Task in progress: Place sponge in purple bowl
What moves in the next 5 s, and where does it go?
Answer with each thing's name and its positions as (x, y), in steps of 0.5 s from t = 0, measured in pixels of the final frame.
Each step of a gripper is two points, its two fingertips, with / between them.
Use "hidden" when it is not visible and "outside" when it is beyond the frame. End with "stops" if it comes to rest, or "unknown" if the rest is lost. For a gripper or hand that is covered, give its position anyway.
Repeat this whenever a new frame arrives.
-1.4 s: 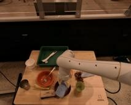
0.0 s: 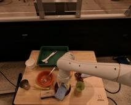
robot's right gripper: (63, 89)/(61, 88) (63, 89)/(62, 89) (65, 91)/(60, 89) (69, 91)/(56, 86) (71, 90)/(55, 85) stops

